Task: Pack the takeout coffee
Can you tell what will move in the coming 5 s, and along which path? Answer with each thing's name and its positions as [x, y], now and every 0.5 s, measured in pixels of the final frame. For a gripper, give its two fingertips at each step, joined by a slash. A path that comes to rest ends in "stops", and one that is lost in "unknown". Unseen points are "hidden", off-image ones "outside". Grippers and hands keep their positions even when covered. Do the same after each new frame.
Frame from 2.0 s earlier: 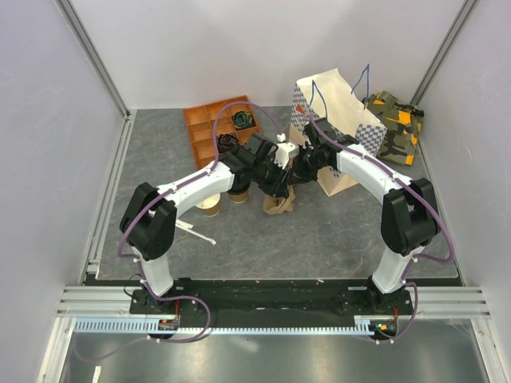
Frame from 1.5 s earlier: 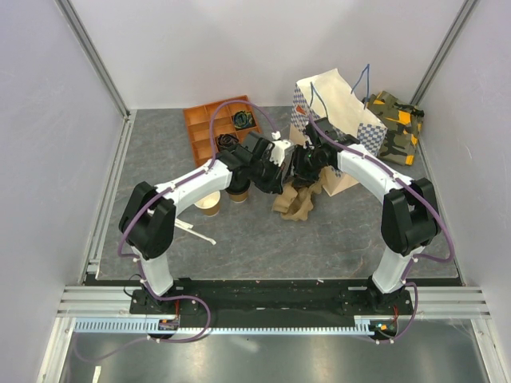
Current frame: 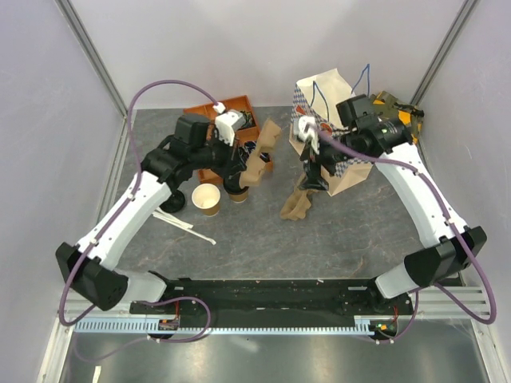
brown pulp cup carrier: [259, 153] [243, 152] [238, 151] [237, 155] [242, 170] [246, 183] [246, 178] [246, 174] [247, 170] [256, 157] [257, 159]
brown pulp cup carrier: [299, 198] hidden [289, 194] [280, 187] [280, 182] stops
robot's left gripper: [246, 166]/[246, 166] [227, 166]/[227, 166] [224, 167]/[224, 167] [222, 166]/[222, 166] [222, 170]/[222, 170] [224, 194]/[224, 194] [219, 191]/[219, 191] [221, 184]/[221, 184] [223, 183]/[223, 183] [187, 170]/[202, 195] [196, 170]/[214, 181]
robot's right gripper: [298, 187]/[299, 161] [313, 214]/[294, 196] [300, 210]/[295, 207] [279, 199]/[279, 199] [286, 201]/[271, 183] [275, 169]/[287, 135] [276, 149]/[301, 139] [277, 168]/[294, 170] [280, 173]/[280, 173] [289, 159]/[289, 159] [292, 159]/[292, 159]

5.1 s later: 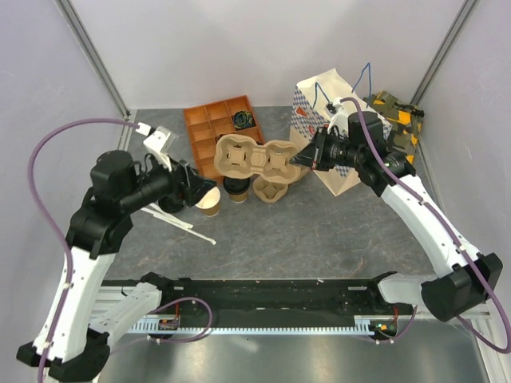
brown pulp cup carrier: [257, 159] [259, 170] [260, 173] [261, 179] [261, 180] [261, 182] [261, 182] [261, 182] [262, 184] [267, 186] [278, 179]
robot's left gripper: [199, 170]/[216, 181] [215, 177]/[225, 182] [212, 173]/[224, 178] [221, 175]/[228, 178] [223, 178]/[228, 180] [222, 178]/[228, 180] [225, 178]/[228, 179] [227, 179]/[227, 179] [227, 182]/[227, 182] [216, 176]/[231, 182] [231, 161]/[255, 175]
robot's right gripper: [292, 160]/[292, 160] [294, 170]/[294, 170] [295, 172]/[295, 172] [295, 179]/[295, 179] [295, 181]/[295, 181] [295, 182]/[295, 182] [294, 183]/[294, 183] [292, 182]/[296, 183] [291, 184]/[299, 184] [298, 184]/[298, 184] [308, 184]/[308, 184]

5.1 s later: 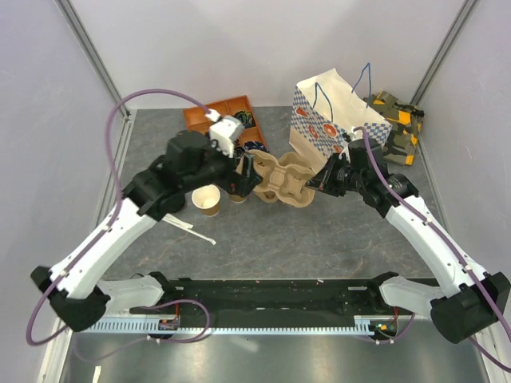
brown pulp cup carrier: [279, 179] [286, 180] [287, 180] [288, 180] [288, 180] [288, 180] [282, 178] [275, 174] [279, 163] [287, 147] [305, 137]
blue checkered paper bag: [339, 132] [339, 132] [339, 132] [339, 132] [339, 132] [339, 132] [339, 132] [339, 132] [336, 135] [345, 149] [353, 181]
robot's left gripper: [239, 163]/[263, 178] [265, 171]/[284, 184] [269, 169]/[289, 181] [272, 173]/[289, 183] [271, 173]/[287, 183] [273, 174]/[284, 181] [264, 165]/[275, 175] [256, 156]/[267, 167] [257, 150]/[267, 161] [267, 130]/[278, 141] [290, 109]/[300, 122]
robot's right gripper: [308, 184]/[308, 184] [308, 184]/[308, 184] [307, 184]/[307, 184] [308, 185]/[308, 185] [308, 185]/[308, 185] [300, 178]/[316, 187] [331, 95]/[358, 92] [355, 77]/[380, 74] [357, 97]/[357, 97] [374, 99]/[374, 99] [366, 133]/[366, 133]

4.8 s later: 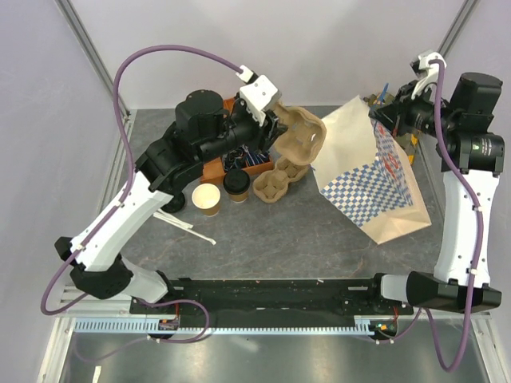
brown pulp cup carrier: [295, 134] [312, 139] [307, 145] [318, 173] [329, 201] [337, 221] [336, 221] [336, 222] [335, 222] hidden hidden
blue checkered paper bag: [369, 172] [340, 190] [329, 210] [330, 210] [331, 209] [333, 209] [337, 207] [342, 205] [345, 204] [347, 207] [349, 209]
robot's left gripper: [277, 114]/[288, 126] [300, 121]/[309, 134] [307, 136]/[312, 151] [316, 179]/[322, 192] [326, 201]/[333, 213] [328, 212]/[333, 225] [318, 221]/[324, 233] [323, 218]/[328, 229] [328, 216]/[333, 226] [327, 218]/[330, 229] [317, 218]/[319, 230]
robot's right gripper: [372, 112]/[372, 112] [361, 143]/[361, 143] [349, 164]/[349, 164] [351, 179]/[351, 179] [351, 174]/[351, 174] [350, 181]/[350, 181] [352, 175]/[352, 175] [353, 171]/[353, 171] [363, 168]/[363, 168] [371, 171]/[371, 171] [368, 172]/[381, 170]

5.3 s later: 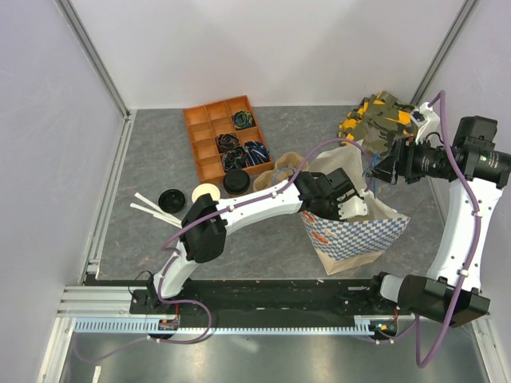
blue checkered paper bag: [350, 209] [350, 209] [347, 209] [343, 210] [338, 211] [334, 212] [331, 212] stops
robot's left gripper: [319, 217]/[320, 228] [319, 217]/[321, 228] [317, 216]/[318, 227] [313, 218]/[314, 229] [308, 221]/[308, 232] [301, 223]/[299, 234] [301, 223]/[298, 233] [300, 223]/[297, 236] stops
robot's right gripper: [368, 172]/[383, 168] [383, 176]/[383, 176] [394, 174]/[394, 174] [392, 172]/[392, 172] [387, 173]/[387, 173] [383, 178]/[383, 178] stops

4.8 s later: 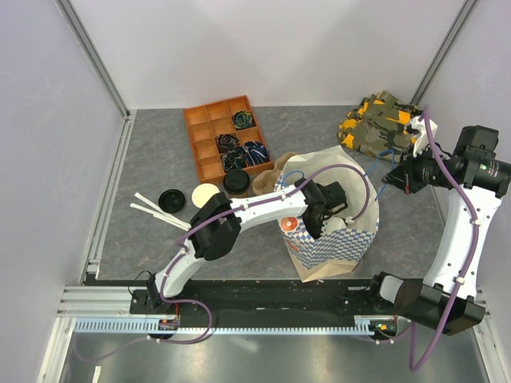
robot's left gripper: [299, 225]/[296, 237] [300, 223]/[295, 241] [298, 219]/[292, 243] [304, 212]/[298, 237] [310, 205]/[305, 231] [315, 198]/[312, 226] [324, 178]/[324, 209] [329, 145]/[337, 178] [292, 81]/[318, 102] [227, 91]/[255, 105] [219, 149]/[240, 164]
robot's right gripper: [383, 178]/[383, 178] [383, 178]/[383, 178] [383, 178]/[383, 178] [382, 179]/[382, 179] [381, 179]/[381, 179] [380, 180]/[380, 180] [380, 180]/[380, 180] [379, 181]/[379, 181] [372, 184]/[384, 175] [367, 181]/[388, 166] [381, 129]/[403, 127]

